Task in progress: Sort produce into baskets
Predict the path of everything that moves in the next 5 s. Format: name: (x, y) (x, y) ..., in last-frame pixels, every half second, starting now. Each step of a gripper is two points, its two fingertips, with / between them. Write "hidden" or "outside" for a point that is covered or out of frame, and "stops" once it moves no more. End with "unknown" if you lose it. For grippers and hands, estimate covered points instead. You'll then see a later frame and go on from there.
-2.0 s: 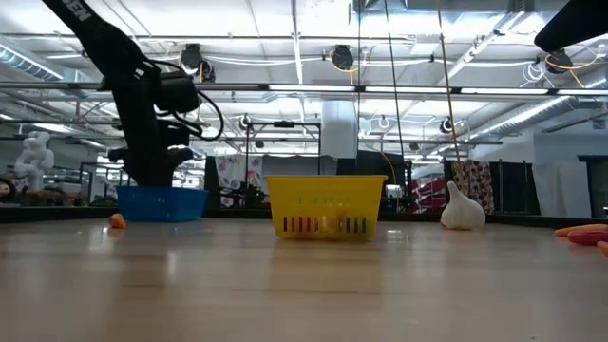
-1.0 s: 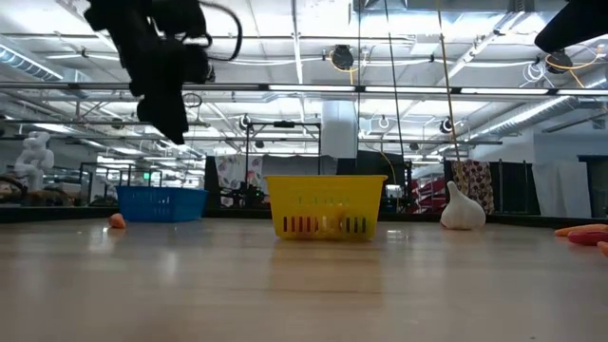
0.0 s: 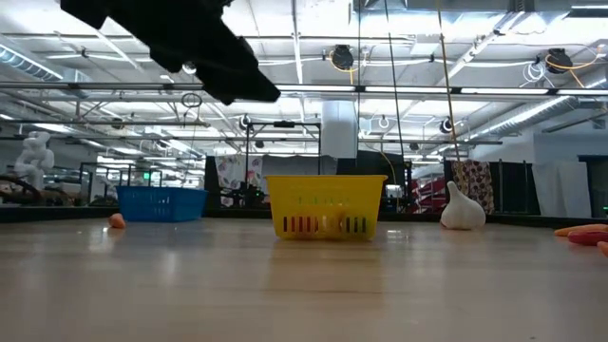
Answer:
white garlic bulb: hidden hidden hidden hidden hidden (395, 32) (355, 28) (344, 28) (335, 28) (333, 30) (324, 37)
robot's left gripper: (278, 97)/(254, 69) (275, 112)/(248, 92) (275, 112)/(247, 92) (275, 112)/(248, 92) (306, 52)/(278, 19) (347, 26)/(310, 8) (366, 29)/(339, 7) (366, 37)/(342, 18) (363, 43)/(347, 30) (360, 41)/(351, 33) (352, 47)/(345, 38)
robot's right gripper: outside outside outside outside (602, 125)/(602, 125) (418, 20)/(418, 20) (386, 34)/(386, 34) (359, 34)/(359, 34) (357, 35)/(357, 35) (357, 37)/(357, 37) (354, 29)/(364, 49)

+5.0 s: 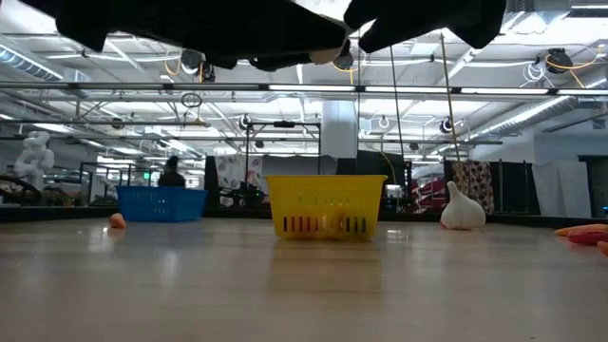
robot's left gripper: (352, 47)/(345, 38) (229, 123)/(223, 125) (170, 157)/(173, 161) (165, 168)/(173, 171) (163, 168)/(174, 172) (171, 172)/(180, 169) (240, 111)/(245, 89) (247, 87)/(245, 59) (239, 73)/(221, 39) stops
robot's right gripper: (354, 29)/(364, 49) (358, 31)/(373, 61) (361, 37)/(373, 62) (381, 35)/(388, 60) (381, 35)/(388, 60) (381, 34)/(388, 60) (385, 41)/(392, 65) (407, 131)/(422, 127) (443, 159)/(460, 153) (460, 208)/(475, 204) (454, 214)/(467, 212)

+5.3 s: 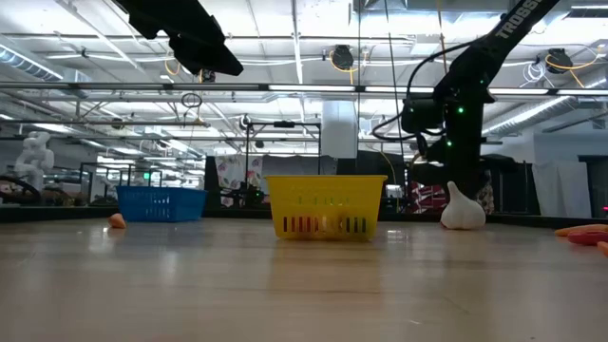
white garlic bulb: hidden hidden hidden hidden hidden hidden (334, 109) (269, 67) (265, 66) stops
robot's left gripper: (241, 72)/(222, 44) (241, 73)/(222, 44) (241, 73)/(222, 45) (239, 75)/(221, 47) (241, 75)/(223, 48) (241, 69)/(228, 52) (229, 59)/(227, 31) (252, 79)/(253, 54) (274, 83)/(281, 50) (275, 81)/(281, 55) (276, 77)/(280, 64)
robot's right gripper: (456, 213)/(462, 212) (444, 204)/(447, 203) (437, 204)/(454, 201) (441, 213)/(455, 209) (447, 211)/(448, 211) (420, 173)/(420, 173) (326, 89)/(326, 89) (272, 55)/(272, 55) stops

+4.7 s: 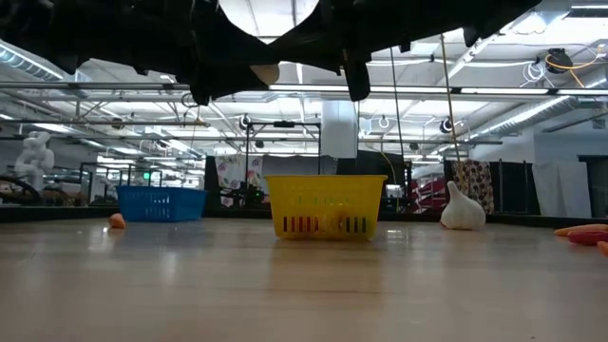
robot's left gripper: (276, 79)/(281, 58) (277, 76)/(279, 66) (219, 124)/(222, 123) (172, 169)/(179, 170) (170, 172)/(183, 171) (199, 160)/(210, 154) (237, 96)/(235, 78) (107, 26)/outside outside outside outside
robot's right gripper: (272, 53)/(272, 53) (270, 49)/(274, 58) (311, 46)/(319, 77) (357, 27)/(356, 70) (363, 23)/(360, 67) outside/(354, 47) outside/(445, 32) outside outside stops

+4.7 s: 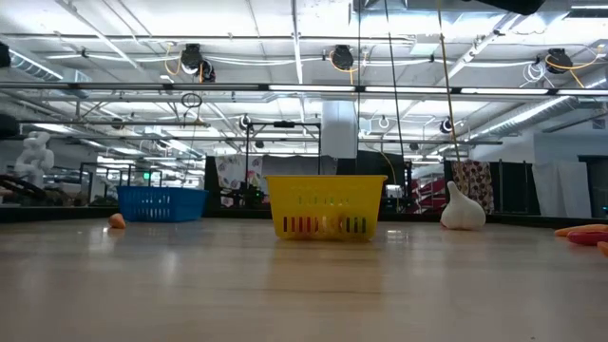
white garlic bulb: hidden hidden (21, 161) hidden hidden (175, 183) hidden hidden hidden hidden hidden
robot's left gripper: outside outside outside (177, 140)/(177, 142) (179, 167)/(186, 167) (173, 173)/(185, 173) (186, 173)/(195, 168) (244, 90)/(236, 68) (244, 100)/(233, 82) (249, 99)/(239, 79) (251, 95)/(241, 75)
robot's right gripper: outside outside outside outside/(433, 18) (449, 27)/(439, 63) (453, 36)/(442, 68) (468, 54)/(456, 82) outside outside outside outside

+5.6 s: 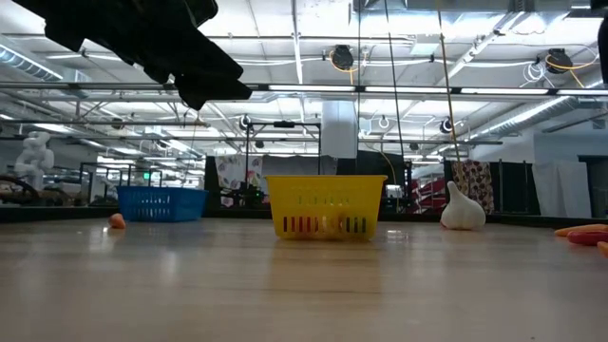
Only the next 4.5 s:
white garlic bulb: hidden hidden (287, 75) (246, 89) (191, 131) (170, 161) (176, 180) hidden hidden hidden
robot's left gripper: (251, 96)/(241, 75) (248, 93)/(237, 72) (209, 133)/(207, 127) (142, 148)/(143, 146) (128, 136)/(126, 130) (116, 135)/(113, 127) (115, 135)/(112, 126) (116, 135)/(113, 126) (125, 129)/(122, 123) (159, 103)/(158, 99)
robot's right gripper: outside outside (337, 84)/(345, 97) (236, 75)/(247, 87) (179, 123)/(192, 134) (164, 155)/(179, 164) (163, 164)/(186, 173) (214, 125)/(233, 132) (365, 90)/(373, 95) (426, 141)/(436, 147)

